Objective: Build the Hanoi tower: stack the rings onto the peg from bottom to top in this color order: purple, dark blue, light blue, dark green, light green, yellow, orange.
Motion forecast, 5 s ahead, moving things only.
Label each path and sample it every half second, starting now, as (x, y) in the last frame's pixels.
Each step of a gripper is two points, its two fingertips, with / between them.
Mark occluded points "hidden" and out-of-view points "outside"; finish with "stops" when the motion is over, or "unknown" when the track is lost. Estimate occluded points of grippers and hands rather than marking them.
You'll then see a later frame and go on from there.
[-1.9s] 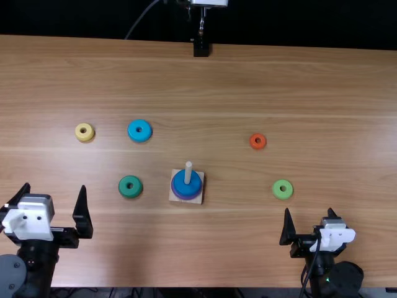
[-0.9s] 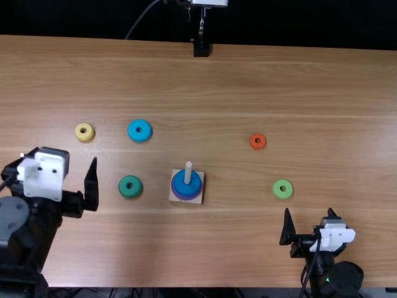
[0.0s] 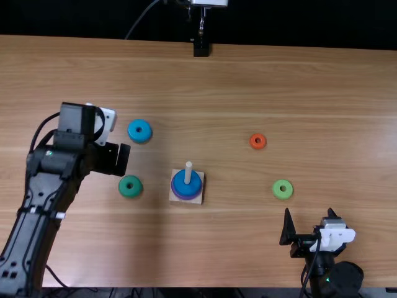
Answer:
robot's left gripper: (83, 142)/(123, 151) (107, 128)/(143, 138) (116, 122)/(150, 133) (126, 119)/(159, 130) (126, 119)/(159, 130) (126, 123)/(158, 134) (128, 123)/(151, 130) (121, 123)/(145, 132) (115, 125)/(143, 134) (150, 137)/(178, 149) (166, 146)/(194, 159)

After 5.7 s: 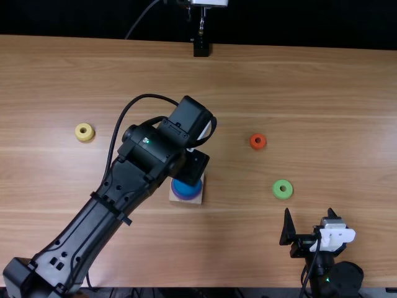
robot's left gripper: (170, 152)/(198, 165) (174, 156)/(201, 169) (176, 156)/(202, 169) (176, 158)/(203, 171) (172, 157)/(206, 173) (171, 130)/(210, 146) (106, 131)/(151, 137) (91, 182)/(133, 186) (99, 176)/(138, 185) (105, 181)/(141, 189) (107, 185)/(143, 193)

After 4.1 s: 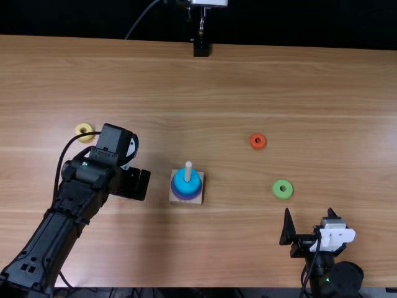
robot's left gripper: (102, 172)/(140, 181) (105, 181)/(142, 189) (108, 184)/(143, 192) (109, 181)/(145, 188) (115, 181)/(140, 187) (117, 173)/(140, 178) (109, 170)/(134, 175) (113, 155)/(140, 161) (139, 144)/(167, 149) (157, 152)/(185, 157) (169, 155)/(196, 162)

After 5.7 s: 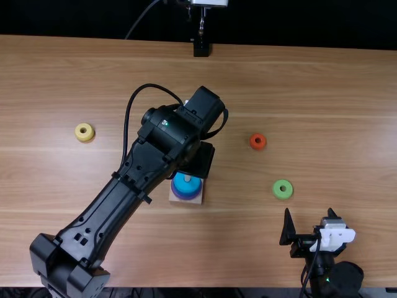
robot's left gripper: (175, 157)/(202, 163) (174, 157)/(202, 164) (170, 157)/(208, 166) (141, 127)/(183, 129) (81, 131)/(121, 122) (57, 158)/(102, 159) (61, 191)/(105, 197) (54, 201)/(98, 202) (54, 202)/(98, 203) (55, 209)/(98, 209) (55, 209)/(98, 209)

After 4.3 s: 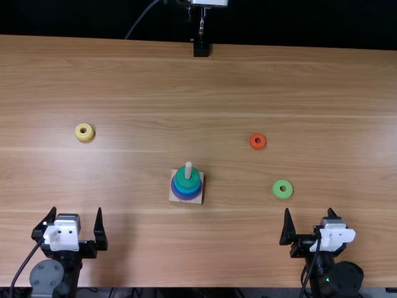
robot's right gripper: (288, 209)/(329, 208) (288, 209)/(329, 208) (288, 209)/(329, 208) (288, 208)/(330, 208) (305, 196)/(352, 197) (303, 169)/(348, 169) (279, 177)/(316, 180) (266, 186)/(301, 188) (270, 177)/(305, 179) (265, 180)/(301, 182) (266, 181)/(299, 182)

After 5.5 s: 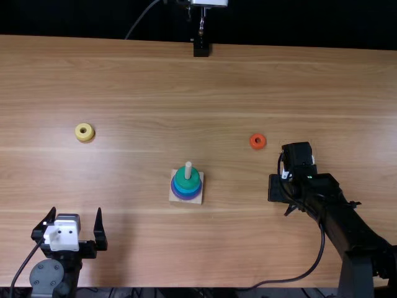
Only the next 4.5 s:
robot's right gripper: (272, 187)/(292, 188) (265, 182)/(285, 183) (242, 182)/(263, 178) (206, 161)/(229, 153) (184, 160)/(206, 151) (178, 166)/(199, 156) (176, 166)/(197, 156) (174, 168)/(199, 156) (169, 168)/(202, 152) (209, 141)/(250, 132)

